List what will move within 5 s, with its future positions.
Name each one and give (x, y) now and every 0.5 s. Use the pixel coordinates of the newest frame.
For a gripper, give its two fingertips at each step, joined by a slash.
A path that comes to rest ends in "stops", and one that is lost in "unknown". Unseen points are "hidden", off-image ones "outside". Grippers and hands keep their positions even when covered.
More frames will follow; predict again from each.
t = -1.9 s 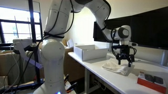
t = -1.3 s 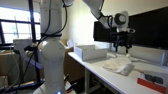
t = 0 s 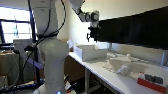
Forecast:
gripper: (96, 43)/(89, 42) (89, 43)/(83, 43) (90, 45)/(85, 44) (91, 46)/(86, 45) (92, 49)/(87, 47) (94, 49)/(90, 48) (97, 50)/(92, 48) (97, 51)/(93, 50) (96, 52)/(91, 51) (95, 51)/(91, 50) (94, 51)/(90, 49)

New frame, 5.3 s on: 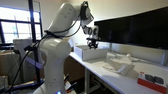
white towel: (88, 51) (88, 51) (89, 51) (89, 51) (89, 50) (88, 49) (87, 47) (87, 45) (88, 41) (94, 37) (101, 37)
gripper: (95, 51)/(90, 49) (97, 51)/(93, 50) (94, 53)/(91, 51) (93, 52)/(91, 50) (92, 50)/(91, 50) (91, 48)/(90, 48) (89, 43)/(88, 43) (88, 39)/(87, 39) (90, 34)/(89, 34) (96, 31)/(95, 31) (104, 31)/(102, 30)

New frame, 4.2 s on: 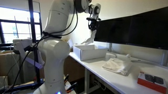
white towel: (89, 39) (97, 37) (103, 38) (105, 39) (105, 41) (106, 45) (106, 51) (107, 55) (110, 59) (113, 61) (115, 64)
gripper: (92, 33)/(91, 32) (100, 31)/(99, 30) (106, 31)/(104, 30) (108, 33)/(107, 32) (108, 34)/(107, 33) (109, 38)/(108, 37) (109, 44)/(107, 43) (111, 49)/(109, 48) (116, 52)/(114, 51) (120, 56)/(118, 54) (120, 62)/(116, 59)

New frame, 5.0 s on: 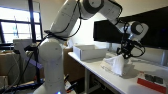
white towel: (115, 64) (115, 64) (114, 64) (113, 60) (113, 55) (113, 58) (113, 59) stops
gripper: (120, 62)/(116, 59) (123, 63)/(115, 59) (118, 61)/(114, 59) (115, 58)/(113, 57) (116, 49)/(114, 48) (116, 55)/(114, 54) (117, 59)/(113, 56) (124, 54)/(117, 49) (127, 57)/(119, 49) (122, 58)/(115, 50) (120, 63)/(113, 56)

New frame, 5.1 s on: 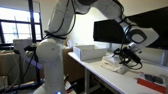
gripper: (120, 63)/(113, 57) (120, 63)/(114, 58) (122, 59)/(119, 57) (118, 58)/(117, 57) (119, 59)/(114, 55) (123, 60)/(115, 55) (120, 60)/(114, 57) (117, 59)/(115, 57) (114, 57)/(113, 57) (115, 61)/(114, 60) (117, 62)/(111, 58)

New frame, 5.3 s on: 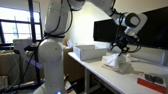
white towel: (114, 61) (114, 62) (114, 63) (114, 63) (114, 63) (114, 63) (113, 61) (111, 58) stops
gripper: (118, 56)/(111, 51) (122, 55)/(114, 49) (121, 60)/(113, 54) (127, 60)/(118, 54) (127, 63)/(119, 57) (121, 62)/(114, 56) (118, 60)/(115, 57) (114, 53)/(112, 52) (114, 53)/(113, 52) (116, 57)/(115, 56) (110, 53)/(107, 50)

